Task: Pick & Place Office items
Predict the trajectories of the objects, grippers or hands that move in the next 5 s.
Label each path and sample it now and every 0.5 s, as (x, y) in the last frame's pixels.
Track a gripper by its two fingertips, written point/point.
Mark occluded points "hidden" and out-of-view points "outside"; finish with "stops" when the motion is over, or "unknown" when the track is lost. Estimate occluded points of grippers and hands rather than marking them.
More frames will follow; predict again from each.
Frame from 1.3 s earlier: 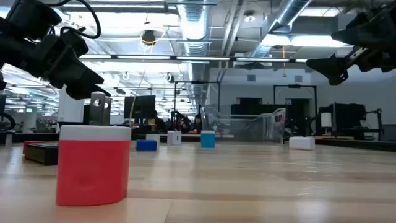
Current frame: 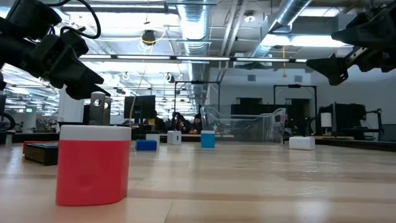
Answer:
robot's left gripper: (109, 98)/(103, 85) (122, 59)/(110, 25) (138, 40)/(128, 3) (177, 65)/(179, 27) outside outside outside outside (149, 6)/outside (148, 70)/(155, 68) (153, 116)/(160, 118)
robot's right gripper: (331, 38)/(307, 62) (331, 38)/(307, 62) (320, 25)/(303, 53) outside/(330, 1) outside outside outside outside outside outside outside

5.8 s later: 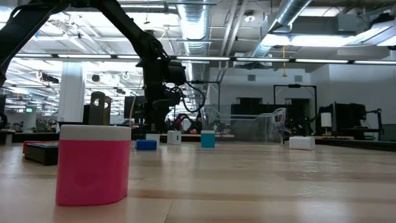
small black device: (148, 138) (148, 138) (148, 137) (146, 127) (127, 110) (90, 100) (87, 108) hidden hidden hidden hidden
robot's left gripper: (154, 132)/(160, 133) (147, 140)/(152, 142) (148, 143)/(152, 144) (149, 125)/(153, 125) (110, 100)/(118, 99) (84, 103)/(95, 103) (78, 113)/(89, 114) (80, 112)/(91, 113) (82, 111)/(95, 112) (93, 102)/(106, 100) (94, 82)/(103, 74)

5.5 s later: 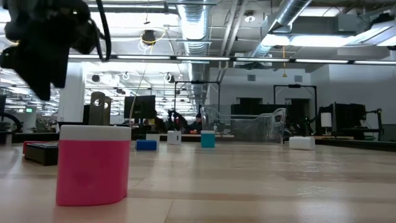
red power bank: (48, 148) (48, 148) (48, 148) (49, 148) (61, 140) (90, 119) (107, 104) (103, 100) (98, 104) (96, 111) (95, 113)
robot's left gripper: (46, 104)/(59, 94) (63, 132)/(82, 126) (55, 146)/(74, 142) (51, 159)/(68, 160) (62, 153)/(74, 152) (101, 114)/(113, 112) (114, 105)/(123, 103) (102, 91)/(111, 91) (93, 102)/(103, 104) (89, 108)/(98, 111) (88, 109)/(97, 112)

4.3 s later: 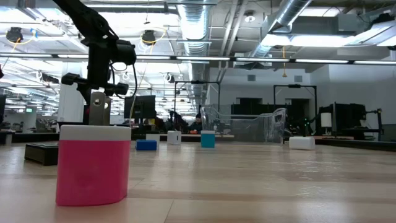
flat black box: (53, 153) (53, 153) (53, 153) (53, 153) (53, 153) (53, 153) (53, 153) (53, 153) (53, 153) (53, 153) (89, 115)
robot's left gripper: (91, 106)/(100, 108) (88, 109)/(97, 111) (87, 109)/(98, 112) (88, 109)/(101, 112) (96, 105)/(110, 106) (166, 71)/(173, 61) (135, 62)/(133, 46) (122, 62)/(87, 42) (89, 123)/(17, 117) (77, 160)/(17, 168) (69, 153)/(48, 154)

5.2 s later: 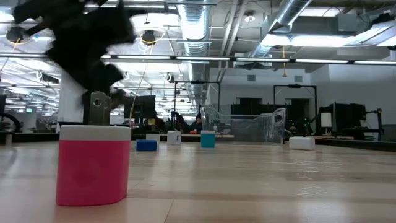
flat black box: (104, 99) (205, 50) (168, 74) (134, 91) (106, 98) (96, 110) (97, 123) hidden hidden hidden hidden
robot's left gripper: (115, 106)/(106, 100) (210, 54)/(215, 45) (178, 73)/(184, 72) (128, 90)/(134, 92) (92, 96)/(101, 98) (92, 116)/(102, 118) (89, 117)/(99, 119) (88, 115)/(105, 118) (149, 90)/(154, 83) (159, 89)/(143, 85) (159, 119)/(132, 122)

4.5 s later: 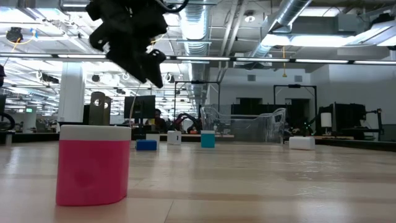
blue power bank: (146, 145) (144, 145) (142, 144) (143, 141) (146, 134) (152, 123) (158, 97) (115, 98) (104, 102) hidden hidden
robot's left gripper: (159, 89)/(143, 85) (159, 119)/(132, 122) (161, 138)/(136, 143) (153, 147)/(128, 152) (144, 150)/(130, 151) (169, 120)/(162, 119) (161, 95)/(167, 94) (112, 100)/(121, 99) (102, 103)/(111, 103) (97, 106)/(107, 104) (91, 116)/(96, 112)

